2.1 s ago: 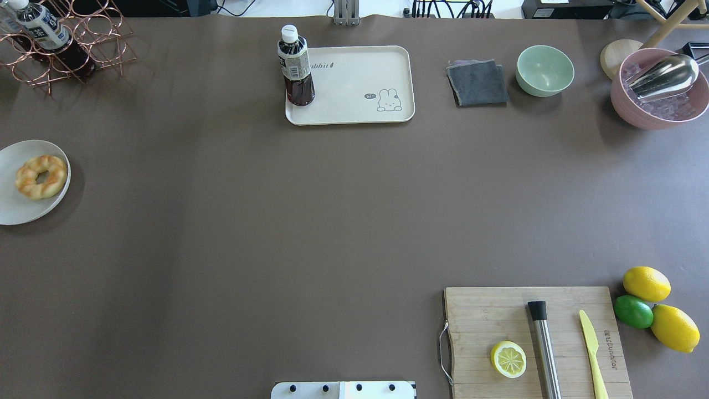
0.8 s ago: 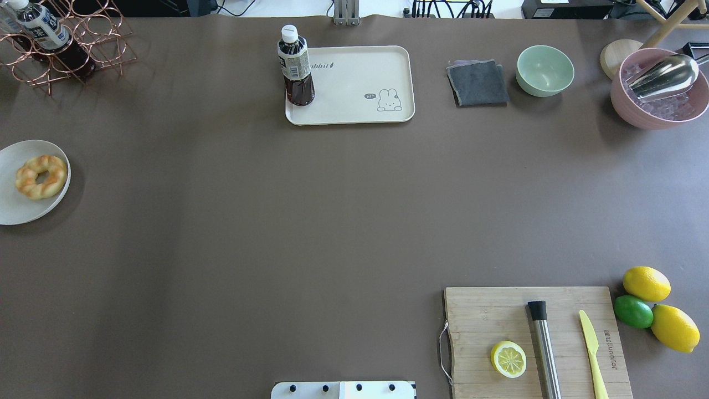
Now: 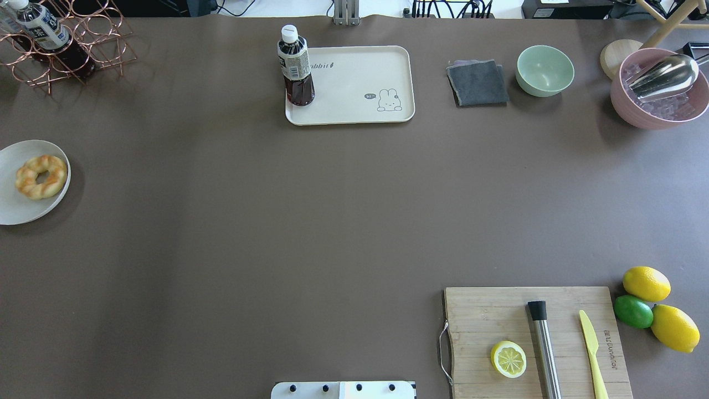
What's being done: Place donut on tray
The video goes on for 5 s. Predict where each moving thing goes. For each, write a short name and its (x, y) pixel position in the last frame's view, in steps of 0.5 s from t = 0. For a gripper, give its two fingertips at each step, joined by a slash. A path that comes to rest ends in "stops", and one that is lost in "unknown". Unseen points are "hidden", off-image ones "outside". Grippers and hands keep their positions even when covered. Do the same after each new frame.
golden braided donut: (41, 177) (41, 177) (41, 177) (41, 177) (41, 177) (41, 177) (41, 177) (42, 183) (57, 188) (102, 167) (179, 160)
round white plate: (23, 182) (23, 182) (23, 182) (23, 182) (23, 182) (23, 182) (23, 182) (25, 184) (42, 183) (88, 163) (168, 160)
robot's left gripper: outside outside outside outside outside outside outside outside outside (40, 168)/(41, 167) (114, 176)/(115, 175)

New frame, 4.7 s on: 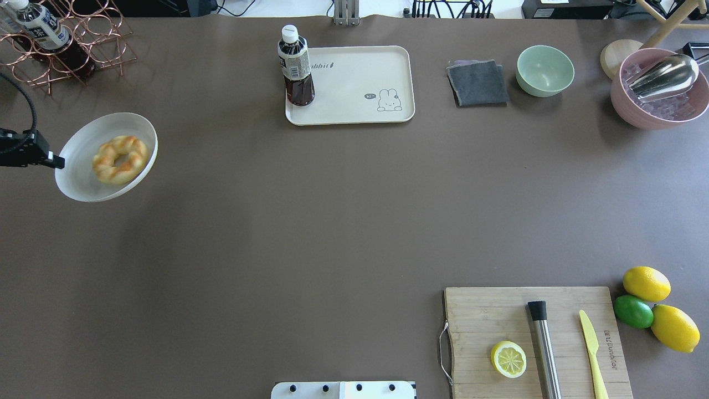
golden braided donut: (120, 160) (204, 160) (278, 161) (338, 167) (377, 168) (394, 165) (401, 166) stops
round white plate: (106, 157) (194, 161) (273, 163) (336, 170) (377, 173) (395, 170) (403, 171) stops
robot's left gripper: (59, 165)/(61, 165) (141, 177)/(142, 177) (217, 170)/(218, 170) (282, 174)/(284, 174) (319, 180)/(321, 179) (335, 176)/(337, 176) (342, 180)/(344, 179) stops
robot's right gripper: outside outside (656, 160)/(693, 170) (578, 146)/(617, 163) (515, 157)/(556, 178) (486, 170)/(527, 192) (476, 171)/(516, 193) (465, 173)/(506, 196) (459, 179)/(493, 199) (455, 184)/(473, 195) (457, 191)/(459, 192)

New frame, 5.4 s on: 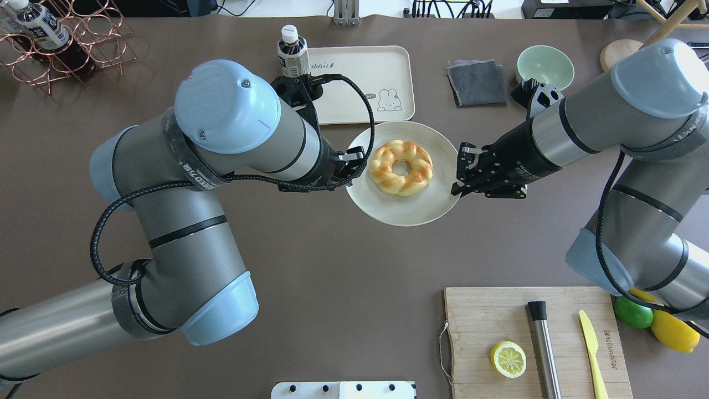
golden braided donut: (400, 167) (403, 143) (399, 117) (387, 88) (376, 72) (370, 69) stops
round white plate: (403, 173) (403, 148) (398, 121) (384, 90) (372, 74) (365, 71) stops
robot's left gripper: (335, 185)/(349, 181) (288, 182)/(335, 167) (244, 182)/(291, 166) (217, 180)/(264, 163) (213, 180)/(261, 163) (213, 180)/(260, 163) (214, 179)/(261, 162) (180, 165)/(231, 151) (102, 147)/(158, 149) (57, 141)/(112, 149) (5, 143)/(58, 154)
robot's right gripper: (456, 192)/(458, 193) (462, 180)/(464, 181) (433, 142)/(434, 143) (416, 118)/(417, 119) (397, 103)/(397, 104) (384, 102)/(385, 104) (374, 89)/(382, 109) (425, 67)/(448, 99) (550, 70)/(582, 93) (637, 95)/(669, 114) (694, 119)/outside

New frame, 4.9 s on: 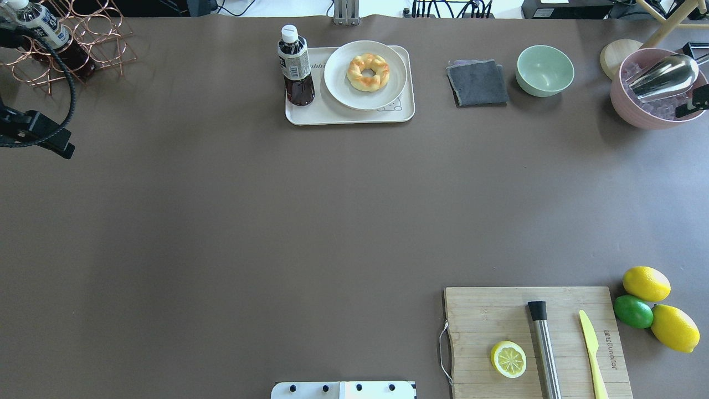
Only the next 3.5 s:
robot's left gripper: (15, 142)/(68, 153) outside/(8, 159) outside outside outside outside outside outside
robot's right gripper: (686, 117)/outside outside outside outside outside outside outside outside

